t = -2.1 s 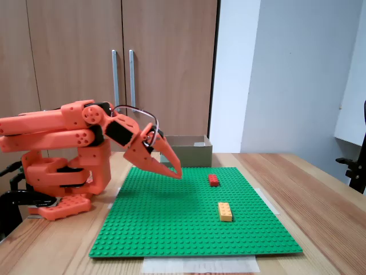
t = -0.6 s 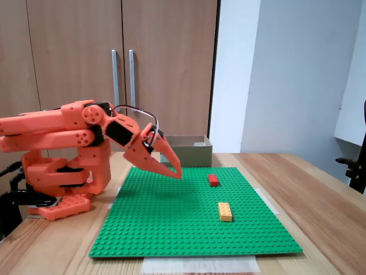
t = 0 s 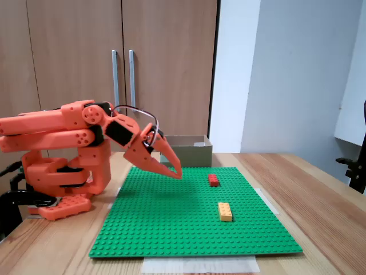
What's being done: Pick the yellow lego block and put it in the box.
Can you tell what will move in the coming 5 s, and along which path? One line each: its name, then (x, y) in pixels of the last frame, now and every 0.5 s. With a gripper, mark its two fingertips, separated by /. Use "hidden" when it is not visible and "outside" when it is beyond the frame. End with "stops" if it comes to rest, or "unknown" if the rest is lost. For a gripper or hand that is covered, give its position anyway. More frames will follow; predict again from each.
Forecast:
gripper: (175, 189)/(175, 189) (175, 189)/(175, 189) (175, 189)/(175, 189) (175, 189)/(175, 189) (175, 190)/(175, 190) (173, 187)/(173, 187) (181, 165)/(181, 165) (191, 171)/(196, 169) (203, 182)/(218, 178) (223, 198)/(242, 196) (217, 206)/(245, 207)

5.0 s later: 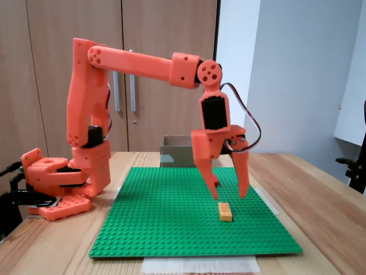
yellow lego block: (225, 212) (225, 212) (225, 212) (225, 212) (225, 212) (226, 212) (226, 213) (225, 213) (222, 197) (216, 181) (208, 148)
gripper: (217, 206)/(245, 207) (218, 212)/(248, 216) (219, 211)/(246, 214) (220, 212)/(247, 215) (219, 213)/(246, 215) (218, 215)/(239, 217) (219, 215)/(229, 216) (219, 214)/(228, 215) (218, 199)/(227, 199) (211, 183)/(220, 182) (204, 149)/(211, 146)

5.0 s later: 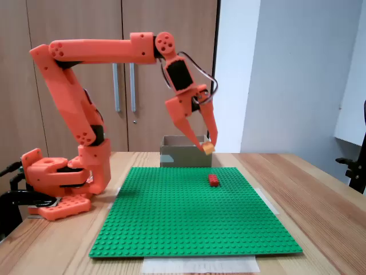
yellow lego block: (208, 148) (201, 124) (185, 120) (180, 121) (184, 127) (186, 141) hidden hidden hidden hidden hidden
gripper: (204, 149)/(211, 146) (196, 129)/(202, 124) (181, 123)/(185, 119) (175, 125)/(179, 121) (180, 130)/(183, 127) (182, 143)/(185, 141) (181, 154)/(184, 152) (181, 156)/(185, 153) (184, 147)/(187, 144) (189, 123)/(190, 121) (201, 104)/(201, 104)

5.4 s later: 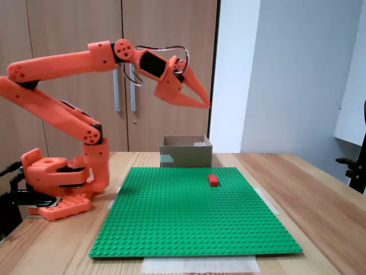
gripper: (210, 107)/(210, 107) (205, 129)/(205, 129) (192, 163)/(192, 163) (180, 184)/(180, 184) (175, 189)/(175, 189) stops

